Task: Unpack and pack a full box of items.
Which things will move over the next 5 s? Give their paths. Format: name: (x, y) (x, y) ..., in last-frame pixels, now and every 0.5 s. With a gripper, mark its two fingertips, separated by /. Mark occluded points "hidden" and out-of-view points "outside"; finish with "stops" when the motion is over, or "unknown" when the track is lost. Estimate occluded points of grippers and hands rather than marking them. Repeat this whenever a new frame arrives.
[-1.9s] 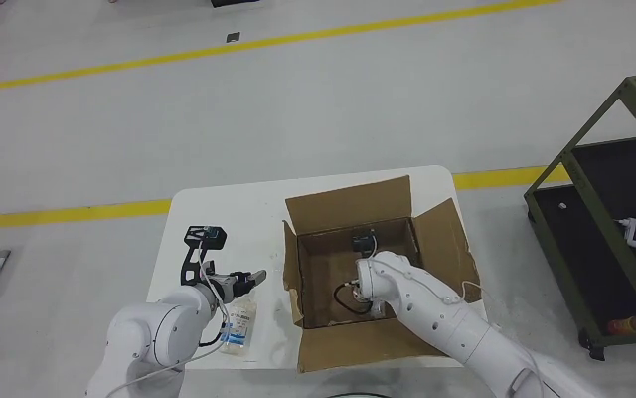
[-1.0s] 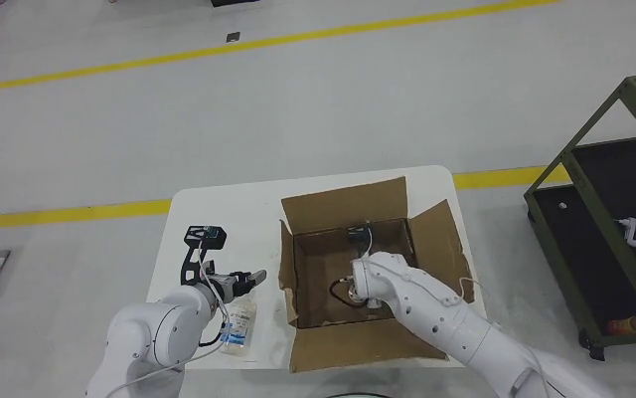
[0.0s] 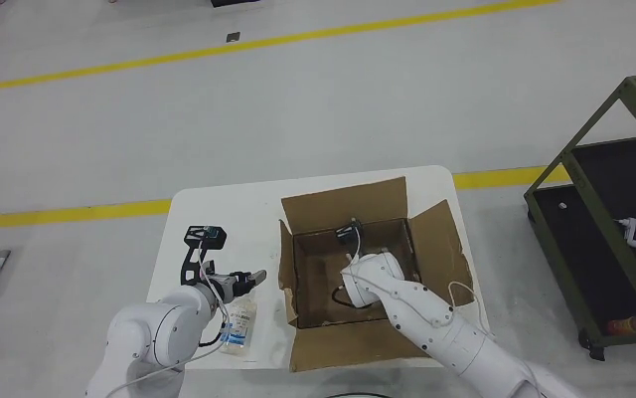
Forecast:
robot's right gripper: (353, 273)/(392, 257) (358, 277)/(385, 266) (354, 281)/(383, 269) (352, 282)/(378, 271) (360, 280)/(371, 276) (350, 269)/(360, 266) (361, 283)/(372, 279) (358, 281)/(379, 274) (353, 279)/(383, 266) (351, 284)/(383, 268) (352, 284)/(381, 271)

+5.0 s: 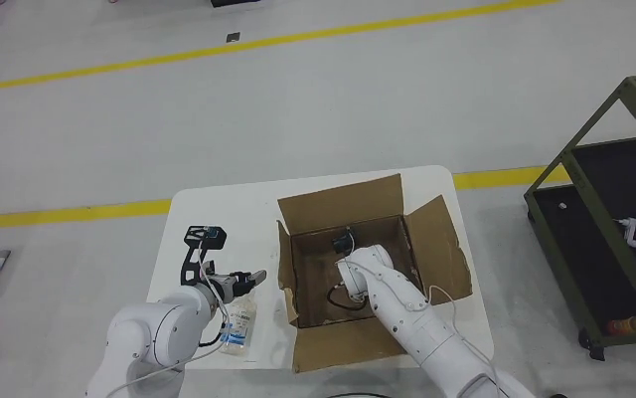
small spray bottle: hidden hidden hidden hidden (349, 261) (360, 252) (365, 249) (414, 220) (515, 254) (484, 287) (471, 306)
robot's right gripper: (352, 284)/(381, 271) (353, 284)/(378, 273) (354, 284)/(377, 275) (359, 283)/(372, 277) (344, 270)/(358, 266) (358, 253)/(373, 250) (354, 255)/(369, 253) (400, 224)/(415, 222) (499, 256)/(516, 261) (470, 290)/(488, 292) (463, 322)/(480, 322)

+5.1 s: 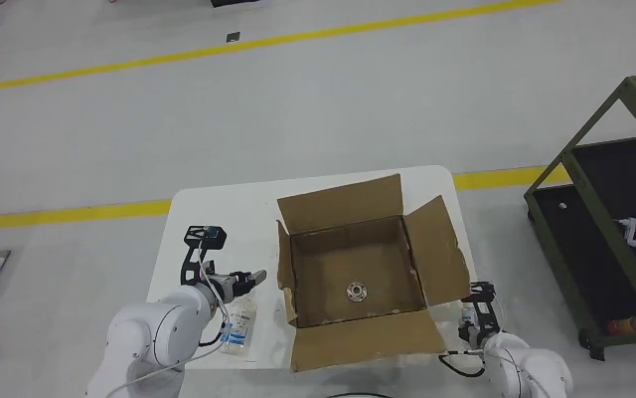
small spray bottle: (468, 309) (450, 317) (447, 319) (449, 320) (450, 322) (450, 322) hidden hidden (447, 322) stops
robot's right gripper: (461, 324)/(478, 324) (448, 327)/(464, 326) (445, 326)/(461, 325) (443, 323)/(471, 321) (473, 295)/(495, 297) (486, 238)/(486, 238) (381, 260)/(381, 260) (360, 276)/(360, 276) (359, 277)/(359, 277) (350, 285)/(361, 277) (348, 293)/(363, 282)

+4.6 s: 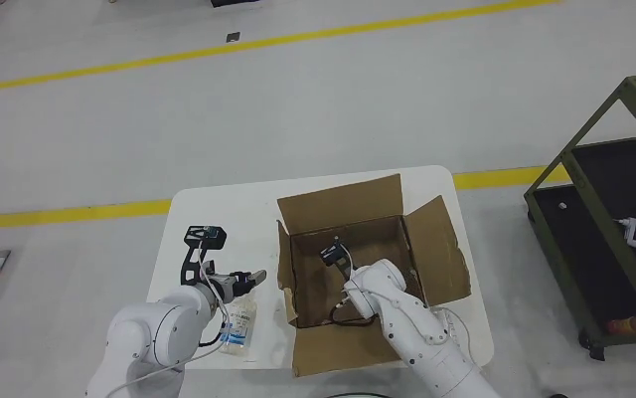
round metal flange: hidden hidden hidden hidden hidden hidden (379, 248) (403, 237) (423, 224) (488, 247) (471, 294)
robot's right gripper: (349, 286)/(362, 278) (348, 296)/(364, 284) (346, 297)/(365, 283) (347, 298)/(364, 285) (351, 295)/(359, 290) (349, 277)/(358, 272) (374, 245)/(384, 241) (388, 245)/(398, 241) (416, 225)/(425, 223) (483, 246)/(493, 247) (460, 291)/(470, 292)

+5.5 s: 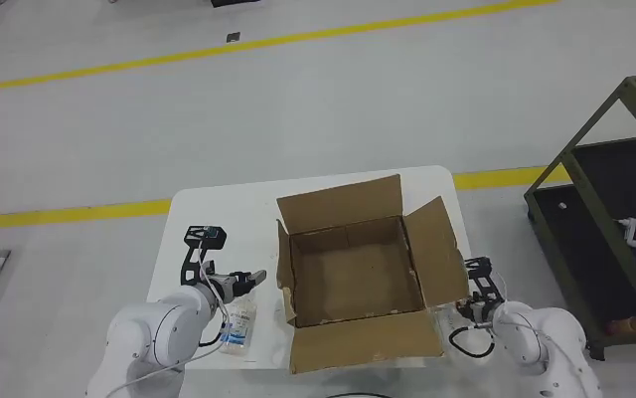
round metal flange: (464, 305) (461, 316) stops
robot's left gripper: (209, 271)/(268, 275) (209, 271)/(268, 275) (209, 271)/(268, 275) (209, 271)/(268, 275) (209, 271)/(268, 275) (209, 271)/(268, 275) (203, 282)/(262, 289) (196, 319)/(249, 339) (206, 322)/(257, 336) (204, 320)/(253, 330) (210, 326)/(257, 334)
robot's right gripper: (462, 306)/(472, 304) (458, 318)/(468, 315) (457, 320)/(467, 318) (450, 320)/(475, 313) (485, 255)/(486, 255) (497, 221)/(498, 221) (483, 217)/(483, 217) stops

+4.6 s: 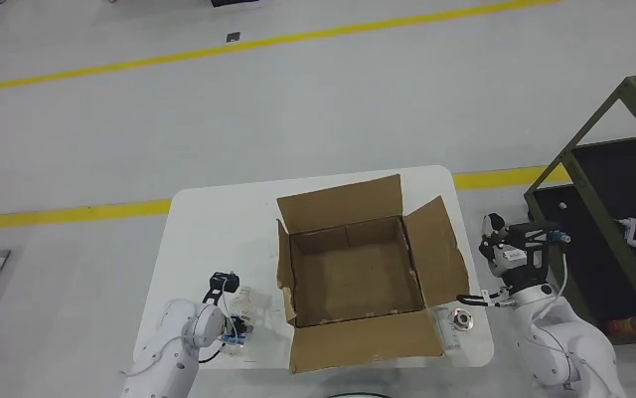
open cardboard box: (360, 273) (360, 273) (360, 273) (360, 273) (355, 273) (340, 276) (326, 281) stops
clear bottle with blue and white label: (240, 321) (239, 320) (238, 318) (237, 316) (235, 300) (229, 278) (251, 265) (276, 276) (292, 277) stops
robot's left gripper: (205, 321)/(254, 331) (210, 326)/(256, 334) (226, 329)/(247, 333) (224, 323)/(245, 328) (220, 311)/(243, 318) (214, 285)/(240, 290) (232, 262)/(258, 270) (270, 288)/(293, 293) (278, 289)/(300, 292) (281, 288)/(303, 286) (281, 296)/(303, 293)
robot's right gripper: (483, 217)/(483, 217) (483, 217)/(483, 217) (483, 217)/(483, 217) (459, 229)/(481, 223) (422, 259)/(472, 244) (412, 257)/(428, 252) (406, 257)/(407, 257) stops

